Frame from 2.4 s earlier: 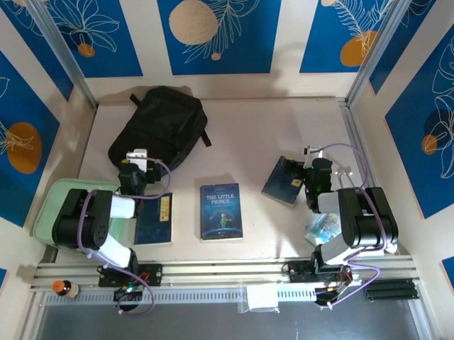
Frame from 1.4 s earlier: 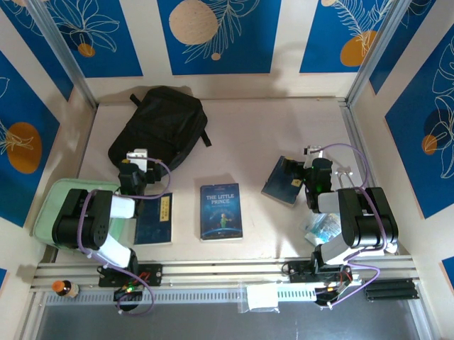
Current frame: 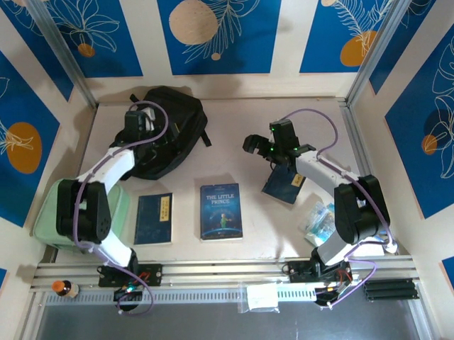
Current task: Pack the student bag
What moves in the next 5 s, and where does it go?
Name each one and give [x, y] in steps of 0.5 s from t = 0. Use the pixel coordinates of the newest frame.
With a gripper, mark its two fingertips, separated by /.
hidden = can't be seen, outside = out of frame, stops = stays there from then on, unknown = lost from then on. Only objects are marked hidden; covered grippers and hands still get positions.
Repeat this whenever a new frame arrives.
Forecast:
black backpack: [160, 133] [164, 134] [187, 140] [197, 143] [197, 144] [216, 142] [221, 141] stops
robot's left gripper: [156, 137]/[174, 130] [176, 153]/[194, 149] [217, 158]/[233, 165] [208, 149]/[228, 155] [180, 182]/[199, 179] [186, 174]/[204, 170] [205, 162]/[218, 156] [220, 173]/[229, 167] [226, 173]/[232, 168] [231, 169]/[234, 167] [232, 168]/[235, 167]
robot's right gripper: [248, 145]/[268, 153] [241, 150]/[261, 159] [251, 155]/[269, 166] [250, 143]/[266, 154] [233, 139]/[240, 144] [252, 154]/[255, 156] [248, 151]/[255, 158] [239, 169]/[245, 174] [241, 175]/[244, 178] stops

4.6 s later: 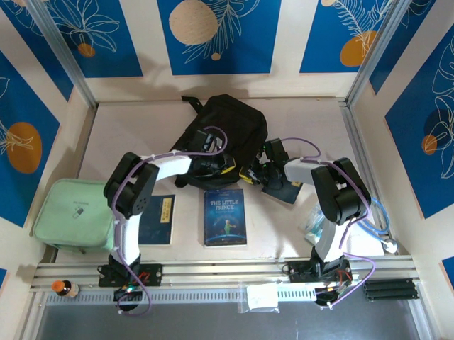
robot's left gripper: [232, 169]/[235, 167] [231, 167]/[234, 167] [232, 168]/[235, 167] [234, 165]/[239, 165] [237, 164]/[237, 164] [235, 159]/[235, 159] [235, 162]/[235, 162] [234, 164]/[234, 164] [233, 155]/[233, 155] [229, 154]/[229, 154] [229, 155]/[229, 155]
robot's right gripper: [241, 175]/[244, 177] [241, 175]/[244, 177] [241, 175]/[244, 177] [242, 175]/[244, 177] [243, 175]/[245, 177] [247, 162]/[252, 167] [247, 162]/[254, 168] [245, 163]/[250, 167] [239, 156]/[244, 153] [230, 161]/[234, 157] [229, 166]/[231, 164]

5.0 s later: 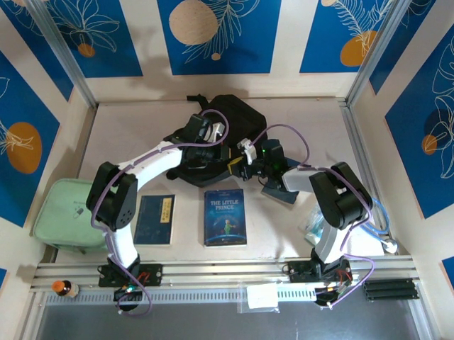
black backpack: [217, 140] [217, 140] [217, 140] [217, 140] [217, 140] [217, 140] [217, 140] [214, 137] [211, 134] [211, 132] [221, 135]
robot's left gripper: [229, 155]/[229, 155] [227, 155]/[228, 155] [224, 157]/[230, 156] [226, 160]/[230, 160] [228, 158]/[228, 158] [228, 158]/[228, 158] [227, 159]/[227, 159] [209, 166]/[209, 166] [185, 166]/[185, 166] [201, 163]/[201, 163] [228, 162]/[228, 162]
robot's right gripper: [229, 166]/[231, 164] [229, 164]/[229, 164] [229, 164]/[229, 164] [229, 165]/[229, 165] [231, 164]/[237, 159] [245, 154]/[255, 159] [241, 157]/[244, 161] [242, 156]/[242, 156] [245, 153]/[245, 153] [248, 146]/[249, 146] [259, 133]/[265, 139]

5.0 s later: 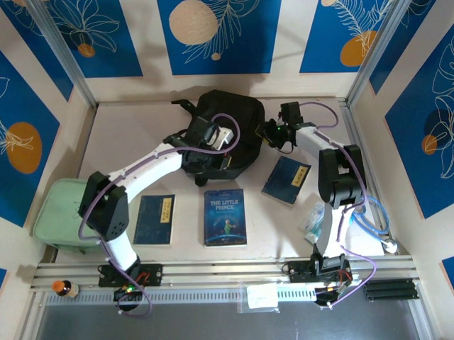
black backpack: [221, 135] [227, 137] [228, 139] [225, 139] [223, 140] [214, 141] stops
robot's left gripper: [228, 162]/[228, 162] [239, 165]/[239, 165] [247, 168]/[247, 168] [223, 170]/[223, 170] [204, 170]/[204, 170] [218, 172]/[218, 172] [216, 174]/[216, 174] [207, 177]/[207, 177] [203, 178]/[203, 178] [211, 167]/[211, 167] [202, 180]/[202, 180]
robot's right gripper: [259, 134]/[264, 139] [257, 158]/[266, 171] [252, 163]/[258, 176] [257, 170]/[258, 171] [255, 161]/[256, 162] [254, 152]/[259, 157] [242, 164]/[253, 177] [243, 170]/[245, 172] stops

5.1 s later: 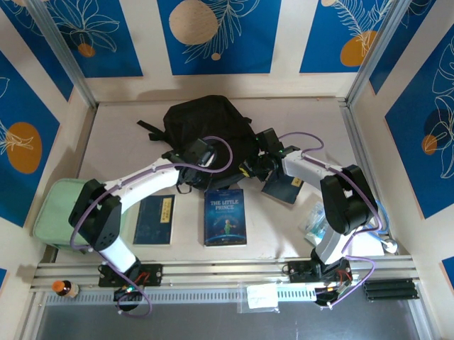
black backpack: [211, 142] [213, 141] [215, 139] [215, 139] [215, 140] [219, 142] [217, 141] [213, 139] [207, 138] [199, 138] [199, 138]
robot's left gripper: [201, 180]/[201, 180] [197, 177]/[197, 177] [187, 163]/[187, 163] [187, 164]/[187, 164] [194, 160]/[194, 160] [206, 166]/[206, 166] [197, 171]/[197, 171] [186, 163]/[186, 163] [167, 154]/[167, 154] [150, 149]/[167, 145] [181, 149]/[202, 147]
robot's right gripper: [244, 169]/[245, 170] [247, 168]/[248, 168] [250, 165]/[251, 165] [252, 163]/[252, 164] [248, 160]/[259, 174] [241, 163]/[251, 181] [247, 173]/[248, 174] [244, 170]/[245, 171] [229, 162]/[236, 172] [264, 154]/[281, 166] [273, 158]/[290, 168]

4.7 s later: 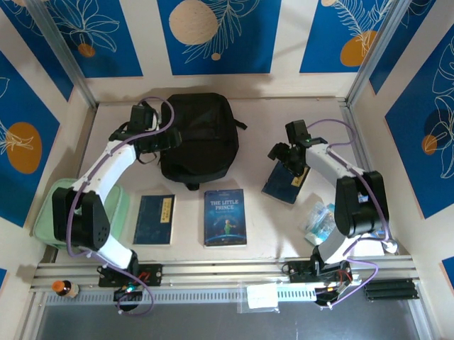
dark blue book with yellow label: [286, 181] [279, 180] [277, 179] [277, 179] [273, 178] [268, 176] [268, 176] [268, 171] [257, 158] [243, 143] [231, 130]
robot's left gripper: [157, 144]/[176, 140] [194, 150]/[216, 149] [227, 157]/[248, 158] [250, 169]/[266, 169] [251, 176]/[260, 176] [250, 177]/[258, 177] [252, 177]/[259, 177] [259, 170]/[265, 169] [259, 170]/[262, 169] [245, 159]/[246, 159] [222, 137]/[223, 136]
robot's right gripper: [274, 158]/[291, 169] [270, 161]/[285, 171] [264, 157]/[276, 167] [289, 176]/[299, 182] [288, 181]/[292, 183] [283, 180]/[286, 181] [283, 179]/[285, 181] [280, 178]/[282, 179] [278, 177]/[280, 179] [275, 165]/[284, 173] [253, 145]/[258, 160]

